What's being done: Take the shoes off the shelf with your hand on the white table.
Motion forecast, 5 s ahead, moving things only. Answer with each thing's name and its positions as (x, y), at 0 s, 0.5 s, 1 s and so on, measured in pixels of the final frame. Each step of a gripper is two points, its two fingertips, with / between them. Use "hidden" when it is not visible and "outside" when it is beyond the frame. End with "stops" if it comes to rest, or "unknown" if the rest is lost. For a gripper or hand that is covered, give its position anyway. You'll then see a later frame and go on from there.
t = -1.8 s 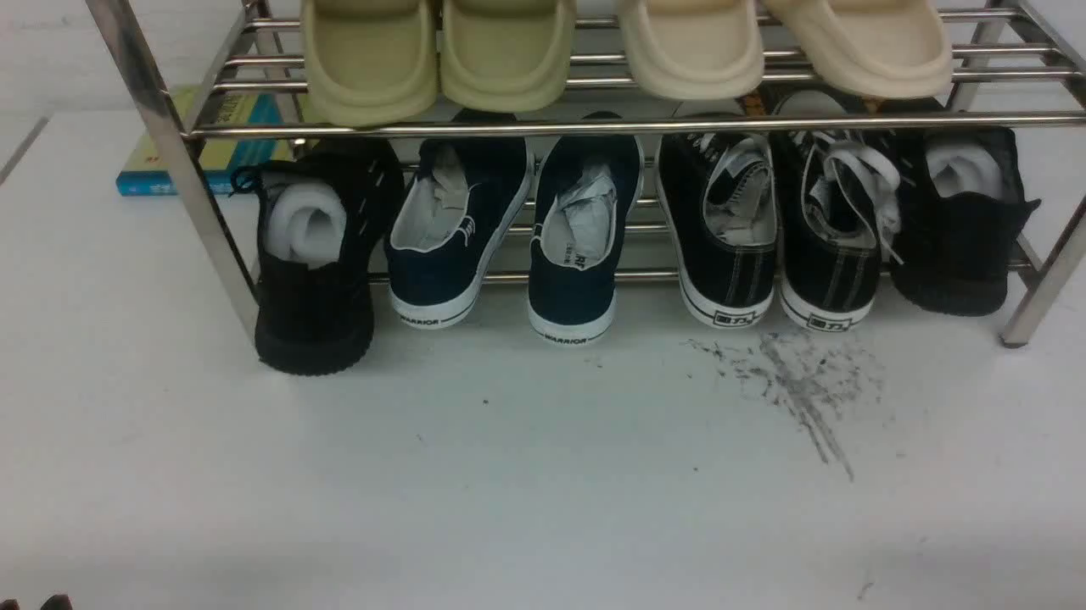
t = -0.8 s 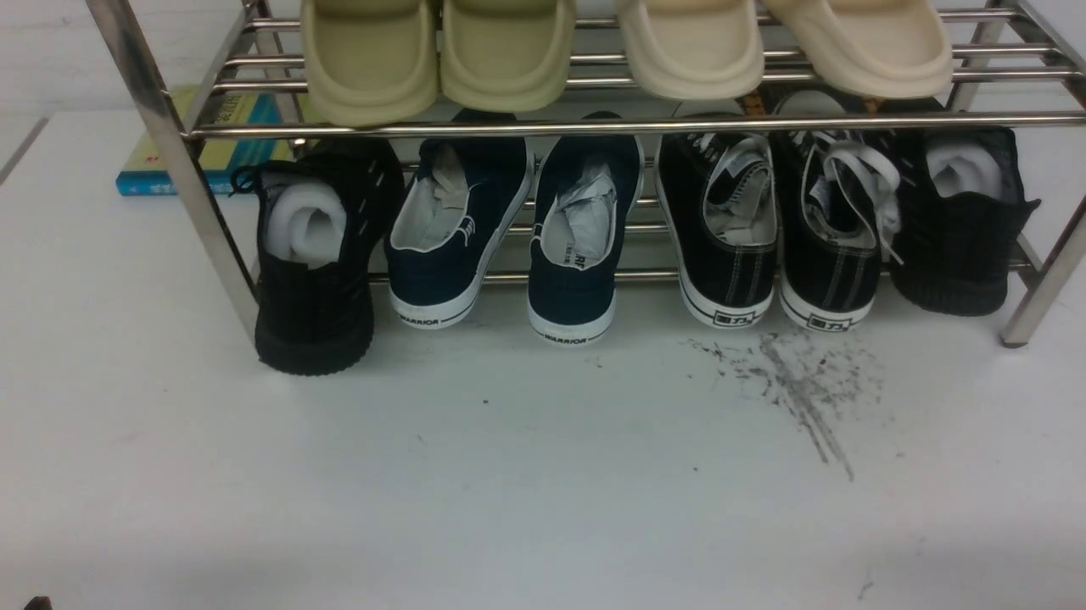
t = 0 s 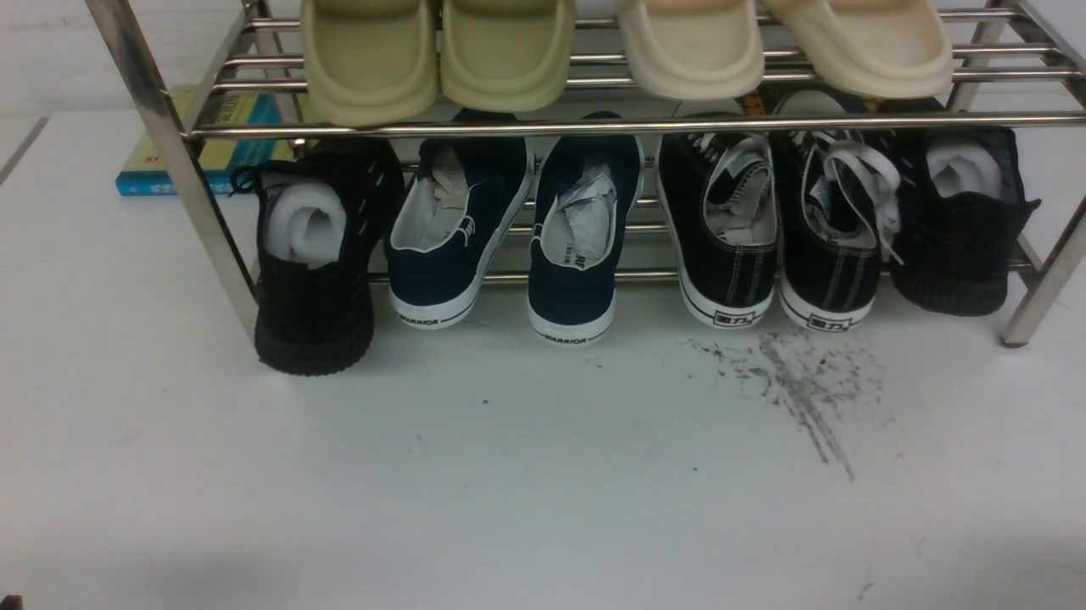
black canvas sneaker with white laces: (831, 213) (831, 213) (831, 213) (831, 213) (831, 213) (829, 219) (929, 232) (993, 373) (945, 439) (891, 498) (891, 492)
all-black knit shoe: (954, 210) (954, 210) (954, 210) (954, 210) (954, 210) (954, 210) (967, 216) (977, 222) stops
robot's right gripper: outside outside outside (885, 264)/(913, 261) (824, 237)/(877, 226) (799, 266)/(827, 259) (908, 253)/(911, 253) (1013, 392)/(1017, 391) outside (866, 587)/(878, 584) (842, 580)/(938, 551)

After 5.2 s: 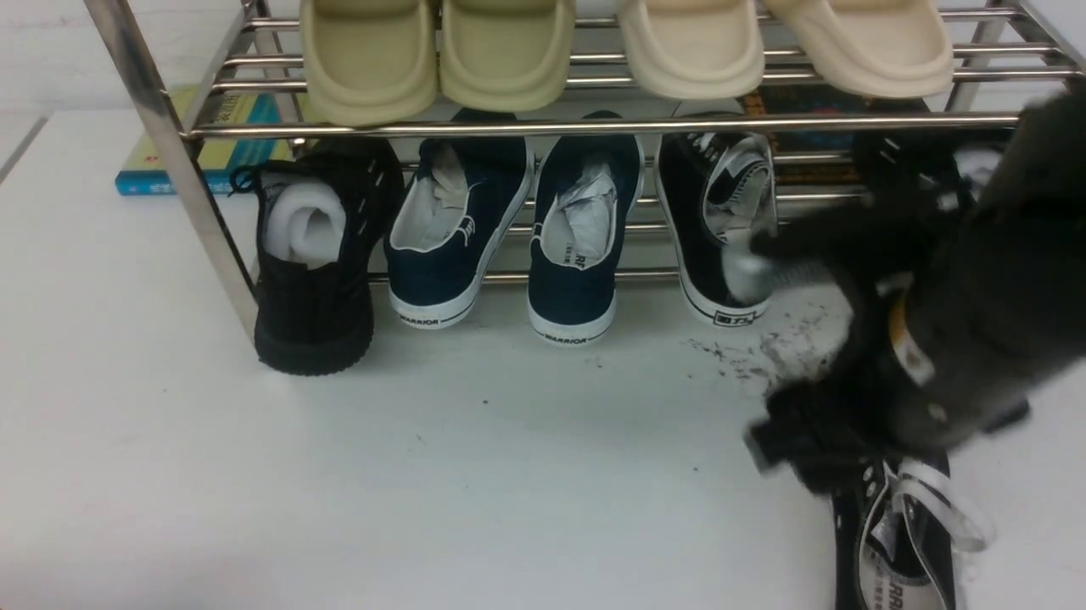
black canvas sneaker with white laces: (719, 215) (736, 232) (752, 249) (767, 280) (773, 367) (779, 454) (788, 500) (769, 488) stops
robot's right gripper: (804, 469)/(907, 435) (680, 264)/(756, 241) (707, 255)/(751, 245) (803, 283)/(807, 283) (758, 502)/(762, 501) (705, 508)/(709, 507) (734, 604)/(738, 601) (691, 550)/(696, 549) (736, 592)/(770, 583) (731, 525)/(817, 503) (757, 519)/(833, 496)

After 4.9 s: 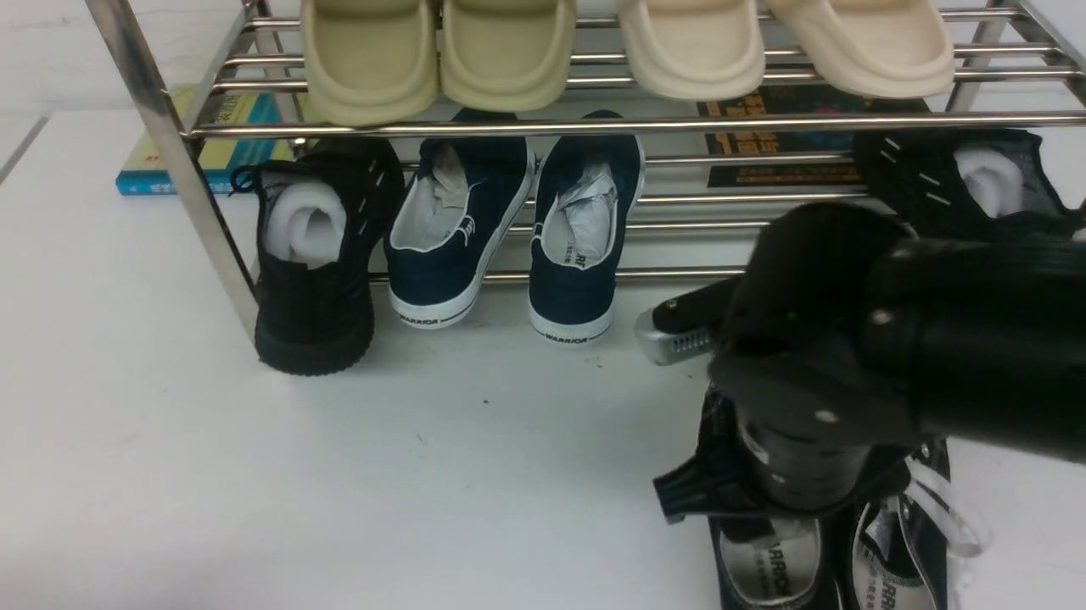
black canvas sneaker with white laces: (769, 483) (758, 508) (733, 527) (765, 472) (736, 445) (752, 456) (762, 476) stops
robot's right gripper: (757, 515)/(836, 493) (785, 527)/(790, 525) (792, 526)/(797, 525) (837, 476)/(842, 477) (779, 439)/(785, 440) (809, 476)/(816, 478) (799, 477)/(808, 479) (798, 476)/(810, 478) (791, 490)/(884, 495) (932, 325)/(968, 315) (986, 438)/(986, 438)

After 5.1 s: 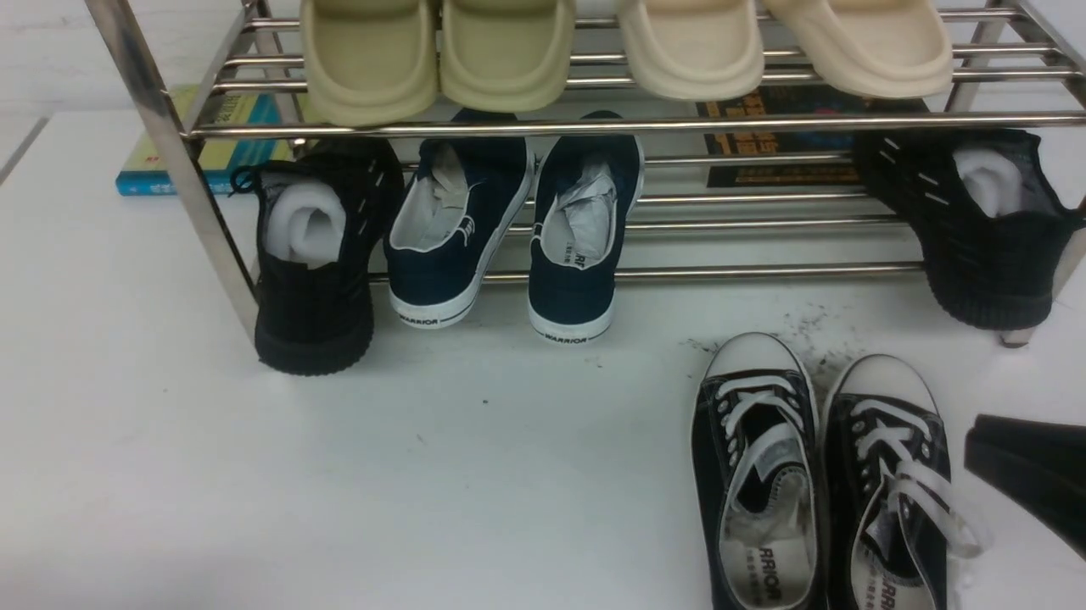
robot's right gripper: (975, 447)/(975, 446) (970, 447)/(971, 445) (1007, 468)/(1009, 466) outside outside outside outside stops

